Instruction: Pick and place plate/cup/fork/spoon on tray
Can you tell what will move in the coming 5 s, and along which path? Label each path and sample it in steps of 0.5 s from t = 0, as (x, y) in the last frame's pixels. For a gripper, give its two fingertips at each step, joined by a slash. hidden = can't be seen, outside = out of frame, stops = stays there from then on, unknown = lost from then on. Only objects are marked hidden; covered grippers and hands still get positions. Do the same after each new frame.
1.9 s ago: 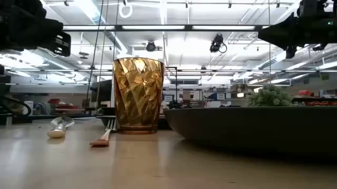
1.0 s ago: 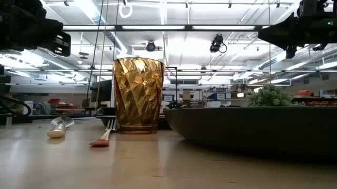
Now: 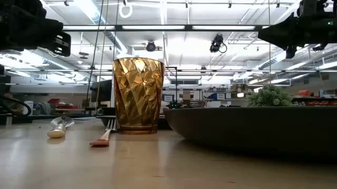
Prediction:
amber faceted cup: (138, 96) (138, 96) (138, 96) (138, 96) (138, 96) (138, 96) (138, 96) (138, 96) (138, 96) (140, 91) (144, 82)
robot's left gripper: (61, 26)/(58, 24) (66, 16)/(63, 15) (71, 10)/(68, 8) (78, 8)/(76, 5) (82, 41)/(75, 34) (79, 49)/(73, 40) (100, 57)/(96, 47) (139, 69)/(139, 60) (150, 76)/(151, 68) (146, 83)/(146, 78) (145, 80)/(145, 80)

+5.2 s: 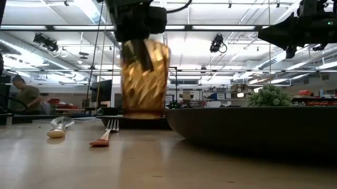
amber faceted cup: (145, 79) (188, 90) (208, 102) (221, 101) (219, 103) (219, 105) (220, 106) (226, 106) stops
robot's left gripper: (149, 69)/(149, 69) (184, 77)/(185, 77) (202, 91)/(202, 90) (211, 89)/(212, 89) (210, 92)/(211, 91) (210, 83)/(215, 81) (197, 97)/(200, 96) (214, 100)/(217, 100) (214, 96)/(217, 96) (200, 100)/(202, 98) (199, 91)/(198, 90)

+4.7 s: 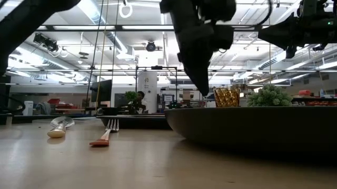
dark round plate: (279, 130) (279, 130) (279, 130) (279, 130) (279, 130) (279, 130) (279, 130) (279, 130) (279, 130) (277, 128) (273, 125)
robot's left gripper: (204, 94)/(205, 93) (192, 90)/(190, 89) (155, 101)/(148, 104) (161, 66)/(155, 66) (176, 57)/(172, 57) (162, 88)/(155, 92) (177, 92)/(187, 88) (174, 111)/(190, 108) (174, 112)/(185, 109) (175, 124)/(185, 122) (180, 124)/(181, 124)

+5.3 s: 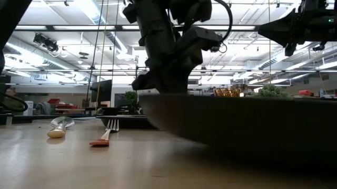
dark round plate: (271, 123) (262, 79) (243, 82) (225, 88) (218, 97) (210, 106) (208, 111) (210, 114) stops
robot's left gripper: (183, 112)/(184, 111) (186, 95)/(186, 95) (183, 95)/(183, 94) (177, 97)/(177, 96) (171, 98)/(172, 98) (169, 101)/(170, 101) (171, 108)/(171, 108) (172, 108)/(173, 108) (167, 106)/(173, 104) (142, 86)/(147, 82) (135, 78)/(140, 74)

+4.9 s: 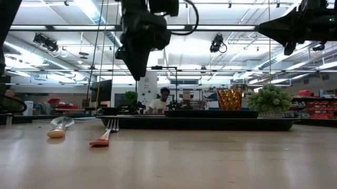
fork with red handle: (106, 134) (106, 134) (106, 134) (106, 134) (106, 134) (106, 134) (106, 134) (105, 135) (97, 126) (113, 118) (136, 111)
robot's left gripper: (138, 80)/(142, 76) (130, 69)/(137, 67) (109, 58)/(115, 56) (99, 57)/(106, 55) (98, 105)/(116, 104) (94, 122)/(113, 124) (101, 130)/(117, 132) (103, 134)/(113, 136) (104, 134)/(106, 134) (127, 83)/(129, 83) (149, 94)/(150, 94)

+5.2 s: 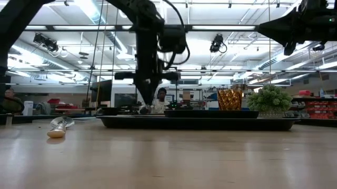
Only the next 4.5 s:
spoon with tan handle: (60, 128) (60, 128) (60, 128) (60, 128) (60, 128) (60, 128) (60, 128) (60, 128) (58, 128) (50, 129)
robot's left gripper: (149, 104)/(150, 105) (150, 116)/(152, 116) (151, 123)/(152, 123) (148, 118)/(155, 119) (138, 96)/(147, 96) (93, 85)/(99, 86) (67, 111)/(68, 111) (55, 115)/(70, 114) (48, 136)/(68, 134) (44, 136)/(51, 136)

